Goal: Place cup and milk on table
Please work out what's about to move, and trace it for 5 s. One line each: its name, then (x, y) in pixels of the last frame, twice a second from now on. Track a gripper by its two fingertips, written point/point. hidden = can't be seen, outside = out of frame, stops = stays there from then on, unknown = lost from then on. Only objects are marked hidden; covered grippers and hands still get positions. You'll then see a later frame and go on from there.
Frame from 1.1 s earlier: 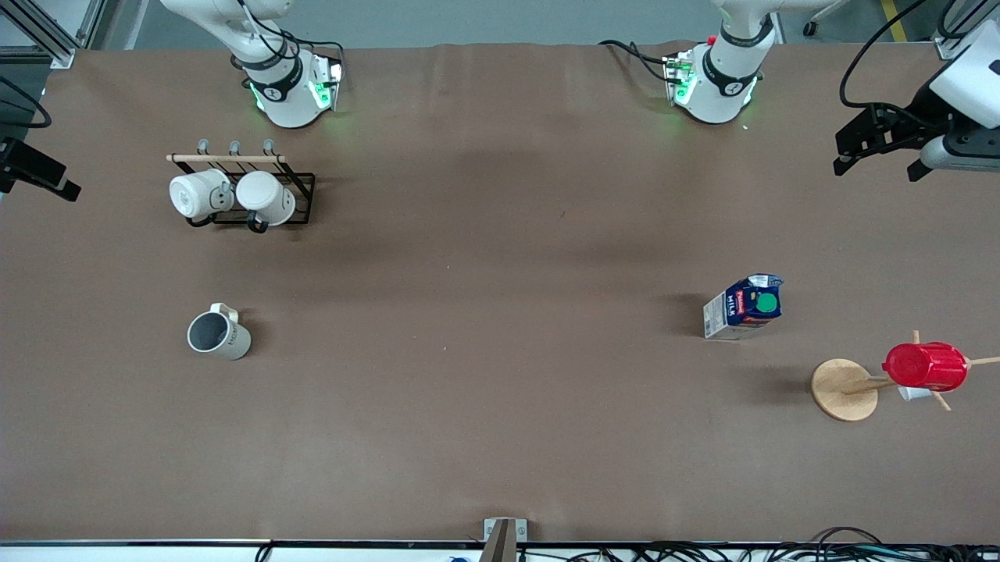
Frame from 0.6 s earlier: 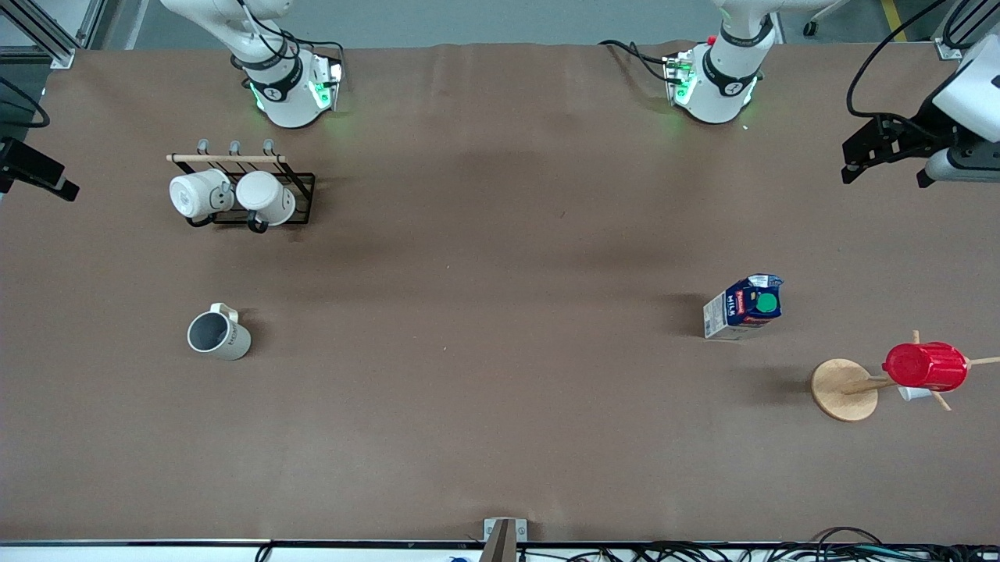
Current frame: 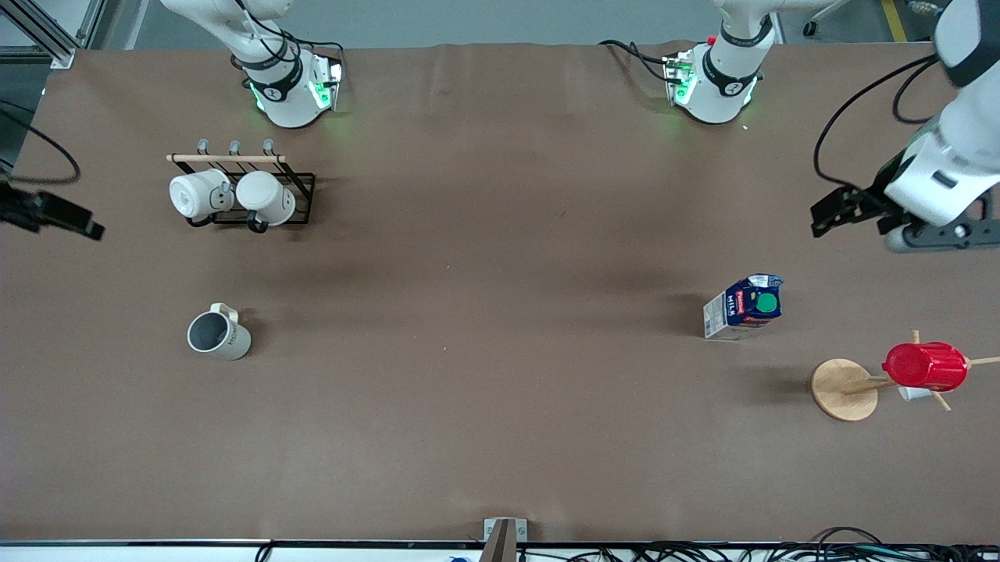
grey mug: (219, 333) (219, 333) (219, 333) (219, 333) (219, 333) (272, 337) (328, 339) (403, 325) (477, 312) (485, 302) (483, 304)
blue and white milk carton: (742, 308) (742, 308) (742, 308) (742, 308) (742, 308) (740, 307) (733, 305) (699, 302) (666, 298) (597, 297) (557, 294)
robot's left gripper: (816, 234)/(877, 230) (775, 272)/(828, 271) (754, 301)/(803, 304) (748, 302)/(791, 305) (750, 304)/(774, 306) (755, 307)/(772, 308) (740, 299)/(758, 300) (713, 298)/(731, 297) (670, 293)/(687, 290) (598, 293)/(614, 289) (555, 290)/(572, 286)
robot's right gripper: (45, 229)/(101, 236) (84, 315)/(133, 315) (166, 333)/(209, 329) (171, 338)/(213, 334) (189, 342)/(209, 340) (199, 341)/(200, 341) (313, 346)/(315, 345) (437, 325)/(439, 325) (458, 316)/(460, 316) (464, 306)/(473, 305) (406, 312)/(450, 315)

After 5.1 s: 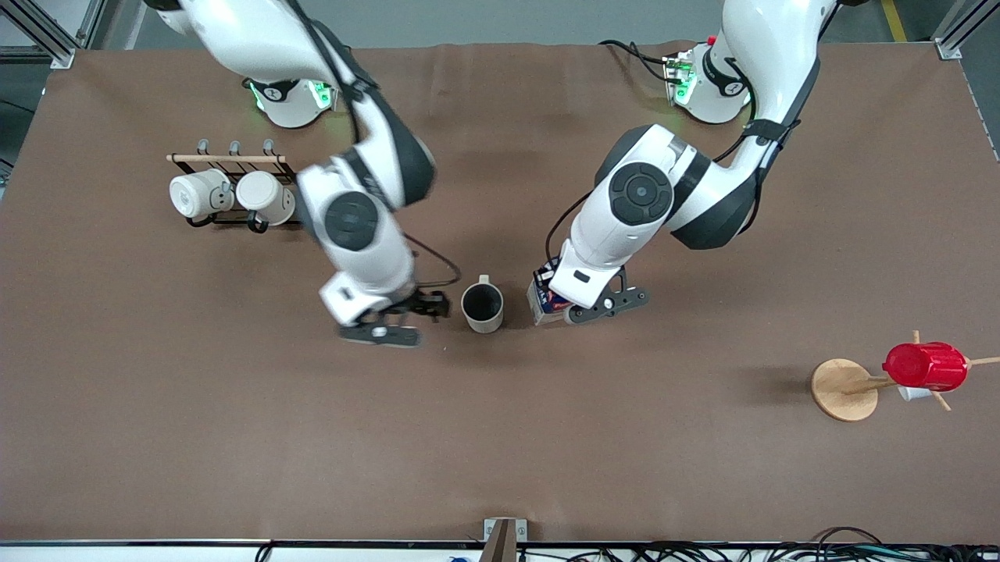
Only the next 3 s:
blue and white milk carton: (552, 293) (533, 297) (523, 298) stops
robot's left gripper: (553, 290)/(569, 285) (534, 294)/(550, 290) (521, 299)/(536, 295) (510, 301)/(542, 293) (568, 307)/(619, 292) (754, 277)/(820, 265) (856, 220)/(928, 220)
robot's right gripper: (386, 311)/(433, 316) (181, 284)/(232, 304) (21, 210)/(78, 226) (24, 205)/(83, 217) stops

